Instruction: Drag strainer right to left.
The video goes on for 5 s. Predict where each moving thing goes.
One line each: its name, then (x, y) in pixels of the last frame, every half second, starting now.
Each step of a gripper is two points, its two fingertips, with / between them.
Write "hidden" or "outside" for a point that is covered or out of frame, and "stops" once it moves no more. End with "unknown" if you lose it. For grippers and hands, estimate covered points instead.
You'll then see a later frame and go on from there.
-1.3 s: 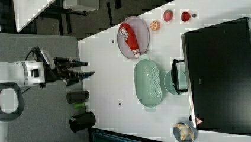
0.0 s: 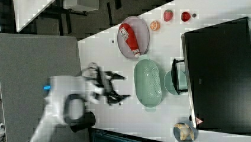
green oval strainer: (148, 83) (148, 83) (148, 83) (147, 83) (137, 84) (127, 84) (120, 86) (114, 87) (109, 89) (103, 90) (101, 91)
black robot gripper: (125, 78)/(131, 96) (139, 79)/(142, 95) (145, 79)/(147, 95) (144, 78)/(146, 94) (134, 79)/(136, 93) (125, 79)/(127, 93) (118, 80)/(120, 93) (113, 80)/(114, 93) (107, 82)/(108, 95) (100, 84)/(101, 97) (90, 81)/(91, 95)

